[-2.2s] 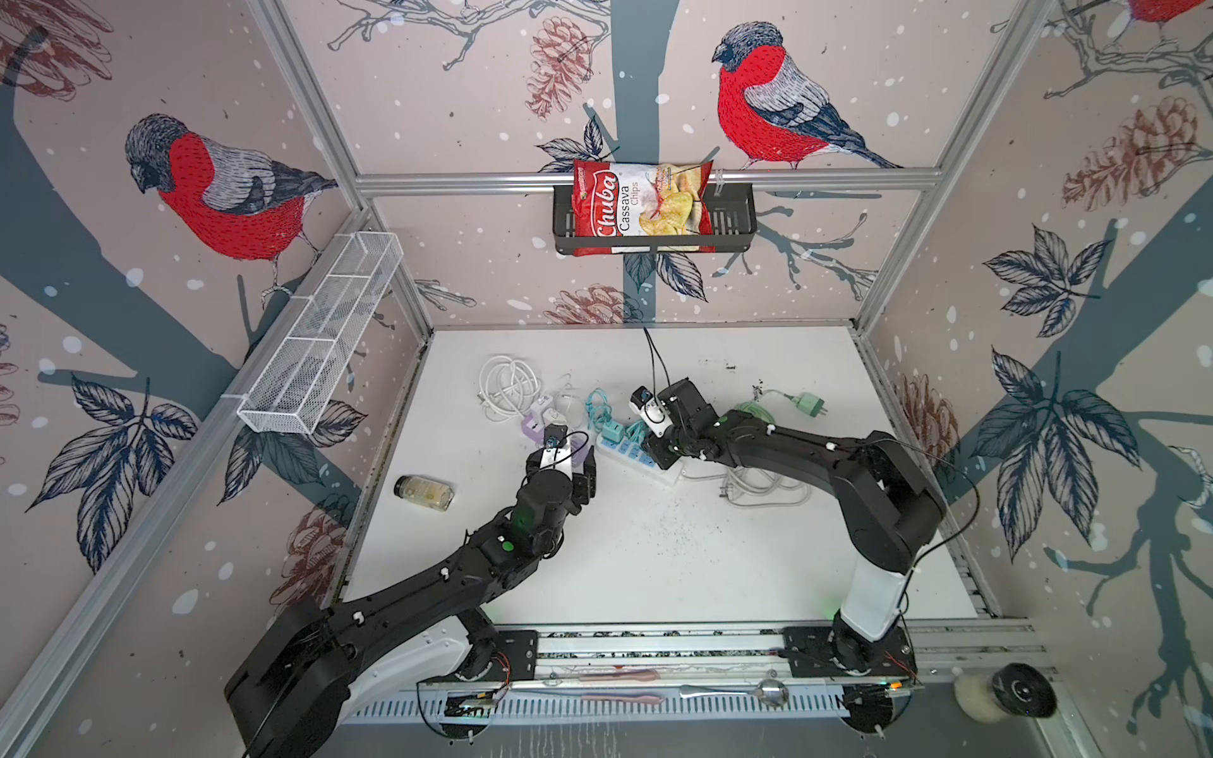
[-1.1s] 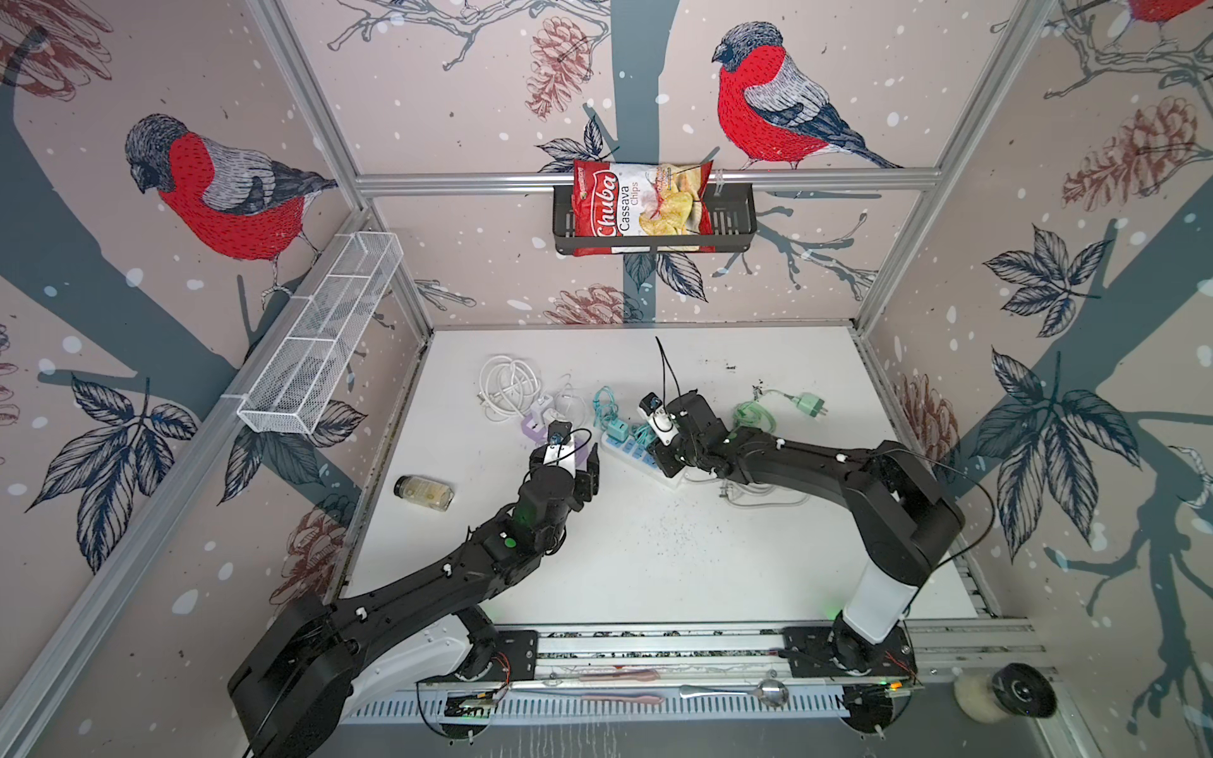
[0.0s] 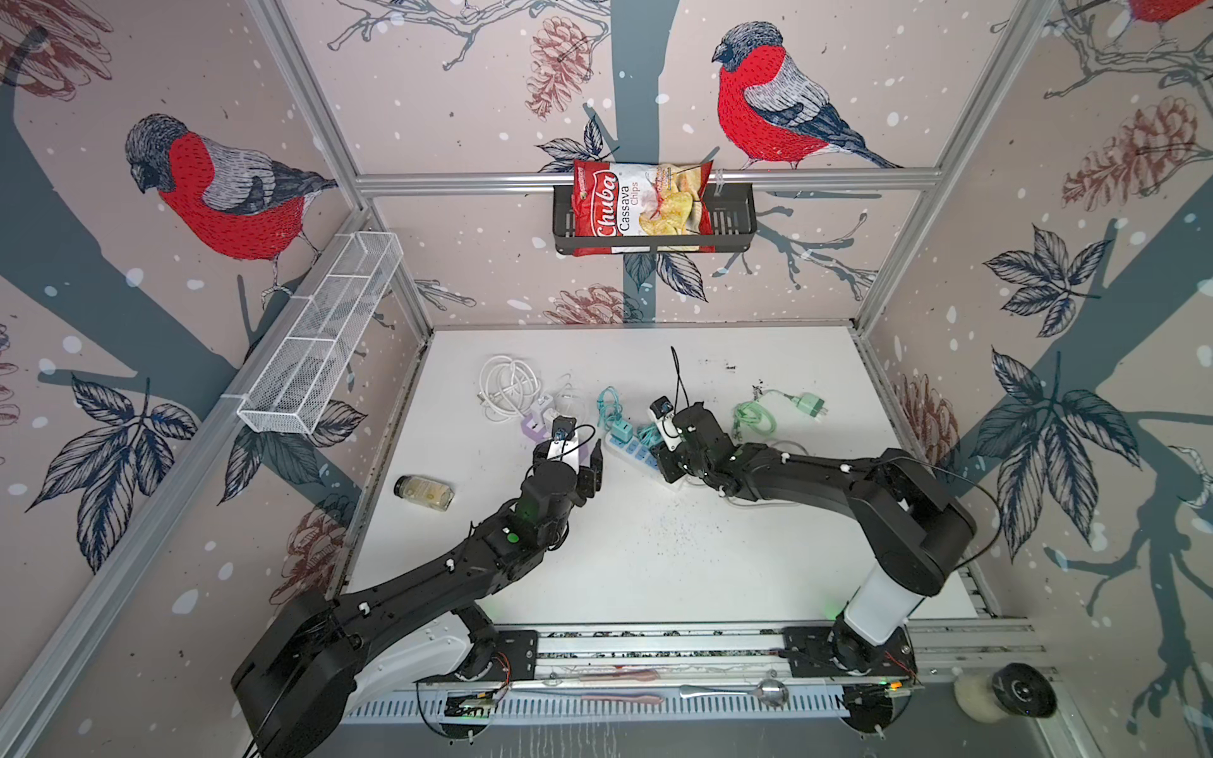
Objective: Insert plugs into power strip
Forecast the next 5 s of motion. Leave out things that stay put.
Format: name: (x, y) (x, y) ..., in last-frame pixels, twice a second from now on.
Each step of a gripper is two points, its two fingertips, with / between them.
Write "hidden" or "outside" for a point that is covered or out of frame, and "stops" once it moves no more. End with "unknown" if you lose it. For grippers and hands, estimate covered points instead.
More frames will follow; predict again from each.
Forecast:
teal plug with looped cable: (612, 413) (612, 413) (612, 413) (627, 415) (631, 415) stops
robot's left gripper: (563, 435)/(599, 442) (563, 434)/(599, 441) (559, 434)/(595, 441) (560, 428)/(597, 434) (568, 418)/(605, 424) (574, 413)/(610, 420) (569, 412)/(610, 420) (566, 417)/(608, 425) (580, 391)/(628, 401) (587, 384)/(635, 393) (579, 383)/(627, 391)
robot's right gripper: (655, 458)/(665, 452) (655, 459)/(665, 454) (655, 459)/(664, 453) (665, 469)/(673, 460) (669, 471)/(677, 463) (673, 468)/(682, 461) (670, 466)/(681, 457) (684, 470)/(701, 457) (758, 410)/(784, 410) (807, 393)/(833, 402) (810, 397)/(834, 407)

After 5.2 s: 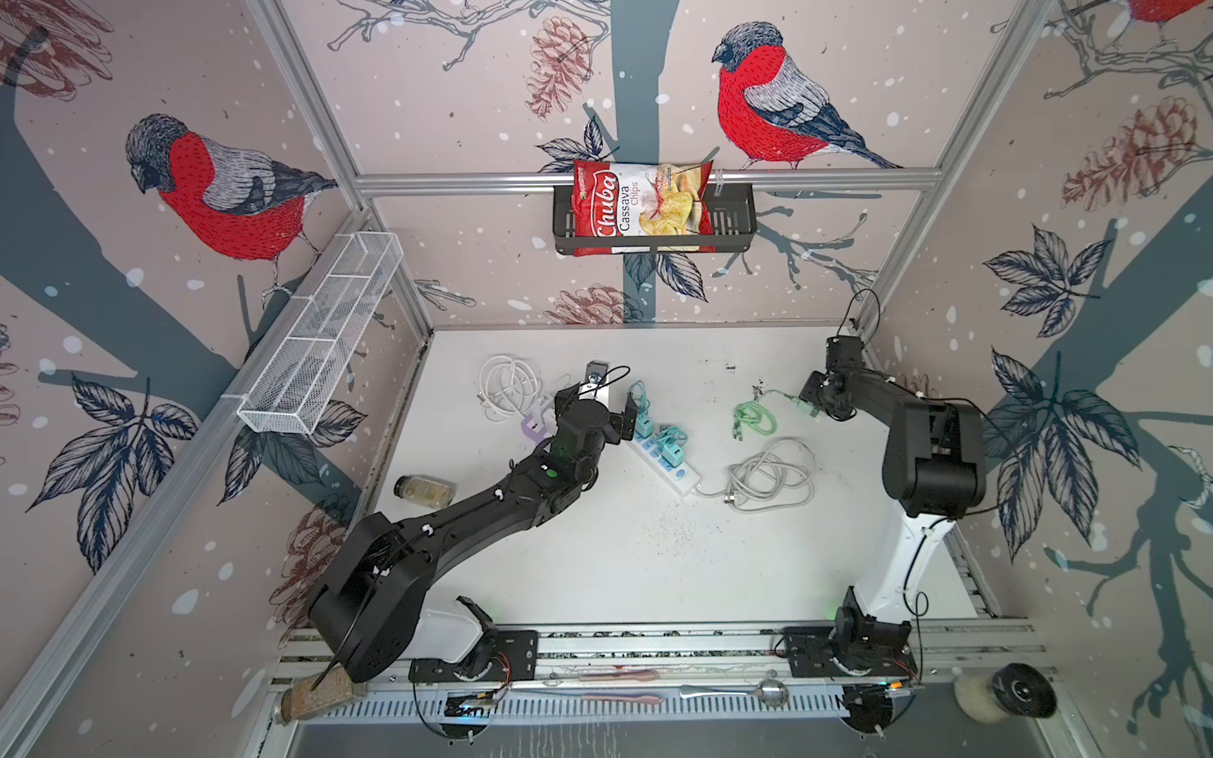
light green plug with cable: (775, 409) (771, 411) (766, 416) (765, 417) (764, 417) (764, 416) (764, 414) (763, 408) (754, 398) (744, 390) (739, 387)
robot's left gripper: (579, 386)/(627, 395) (576, 390)/(624, 398) (577, 394)/(625, 402) (576, 396)/(624, 404) (574, 397)/(622, 405) (574, 398)/(622, 405) (580, 394)/(628, 403) (643, 385)/(687, 405) (699, 386)/(734, 408) (723, 396)/(748, 414) (731, 390)/(754, 405)
robot's right gripper: (808, 394)/(831, 405) (798, 402)/(818, 415) (788, 409)/(808, 426) (778, 409)/(801, 418) (780, 415)/(803, 421) (781, 421)/(800, 425) (781, 419)/(798, 424) (773, 405)/(788, 414) (765, 383)/(777, 394) (751, 375)/(760, 386) (738, 372)/(746, 383)

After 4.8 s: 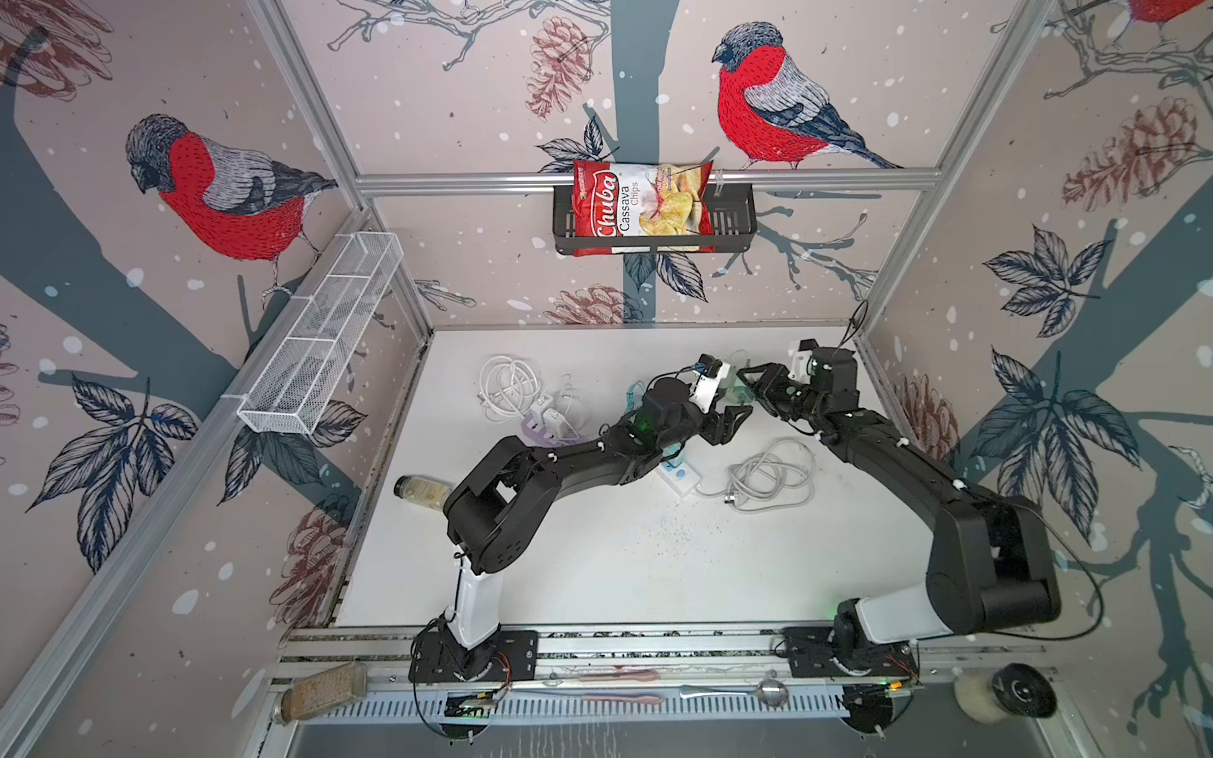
light green plug with cable: (741, 388) (735, 385) (734, 383) (732, 380) (734, 381) (734, 383) (732, 396) (705, 396) (680, 400) (667, 404) (665, 406)
robot's left gripper: (727, 392)/(752, 409) (731, 387)/(752, 399) (735, 383)/(752, 392) (737, 382)/(748, 387) (732, 388)/(743, 395) (722, 387)/(731, 395) (720, 399)/(727, 409) (700, 406)/(705, 416) (670, 408)/(676, 417) (659, 409)/(663, 419) (657, 414)/(662, 424)
robot's right gripper: (740, 372)/(749, 384) (738, 369)/(746, 379) (734, 369)/(742, 380) (734, 365)/(742, 376) (734, 363)/(745, 376) (748, 366)/(764, 376) (743, 388)/(760, 383) (719, 408)/(734, 397) (690, 407)/(700, 396) (672, 414)/(678, 402) (667, 422)/(672, 409)

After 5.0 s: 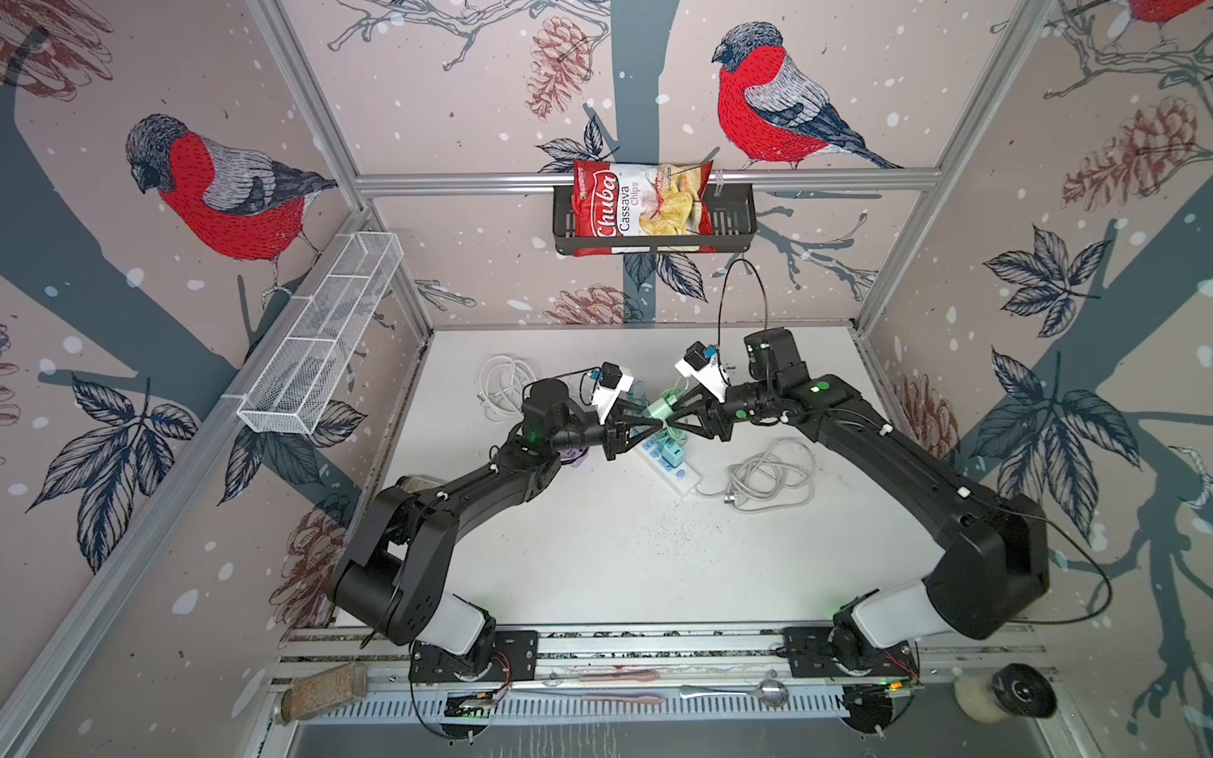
robot's left gripper: (657, 414)/(662, 424) (657, 420)/(661, 430) (658, 422)/(662, 432) (661, 421)/(664, 432) (664, 424)/(667, 435) (666, 426)/(669, 436) (666, 428)/(669, 439) (656, 408)/(663, 426) (626, 392)/(644, 410) (587, 396)/(612, 404) (568, 400)/(595, 406)
robot's right gripper: (667, 422)/(672, 409) (666, 426)/(669, 413) (665, 430)/(668, 415) (671, 431)/(673, 415) (672, 432)/(673, 416) (672, 431)/(671, 417) (672, 430)/(672, 422) (680, 421)/(682, 413) (684, 388)/(689, 382) (656, 398)/(663, 392) (649, 410)/(656, 403)

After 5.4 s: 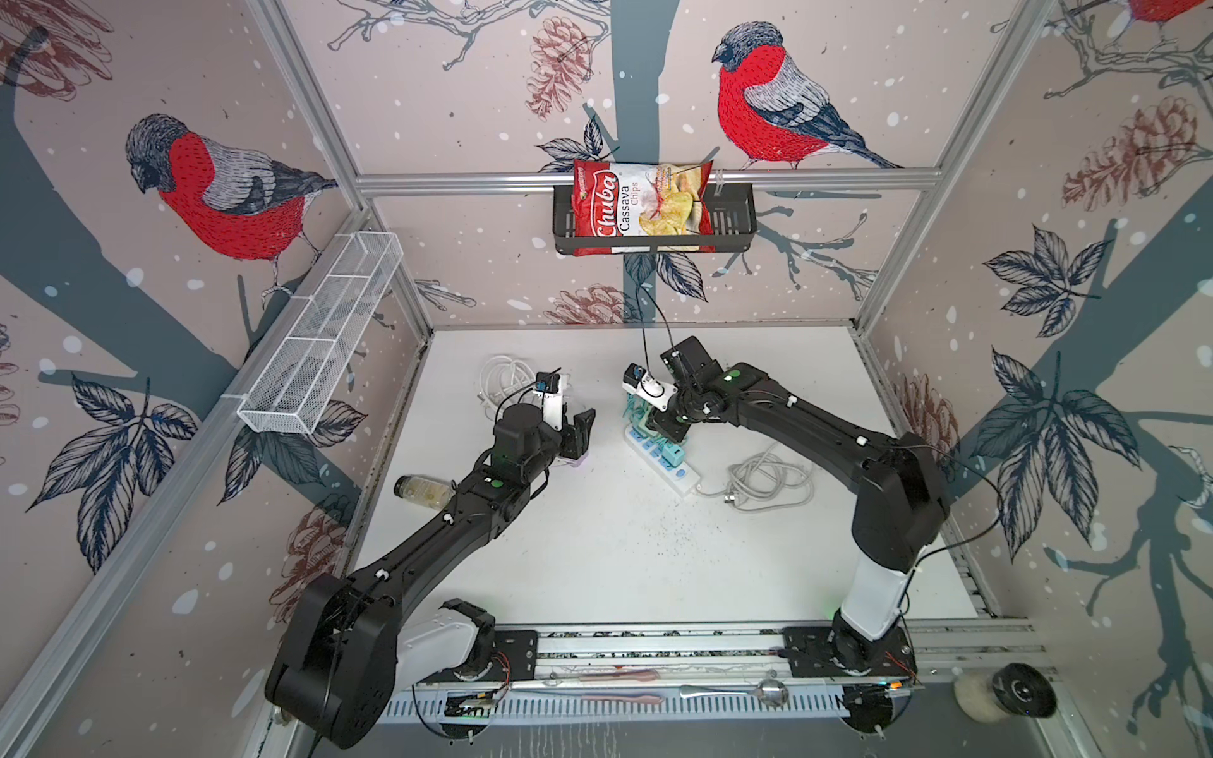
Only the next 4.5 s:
white and blue power strip: (663, 460) (663, 460) (665, 459) (676, 450) (692, 440) (718, 453) stops
teal plug with bundled cable: (669, 443) (669, 443) (671, 443) (682, 436) (701, 428) (732, 443) stops
teal plug with looped cable: (639, 409) (639, 409) (640, 409) (660, 400) (690, 388) (726, 407) stops
light green plug with cable: (654, 413) (655, 408) (657, 407) (679, 396) (711, 379) (724, 390) (727, 367) (722, 375) (713, 402) (705, 424)
robot's left gripper: (568, 407)/(594, 413) (601, 432)/(620, 437) (629, 445)/(636, 447) (645, 431)/(649, 431) (675, 413)/(679, 414) (708, 431)/(711, 432) (680, 437)/(683, 438) (671, 427)/(674, 428) (672, 426)/(675, 427) (660, 424)/(663, 425)
robot's right gripper: (649, 425)/(654, 416) (664, 415)/(670, 406) (669, 415)/(675, 406) (677, 410)/(683, 401) (720, 381)/(728, 374) (731, 387)/(740, 381) (734, 353)/(744, 348) (737, 385)/(747, 380) (736, 415)/(746, 411) (721, 414)/(730, 409)

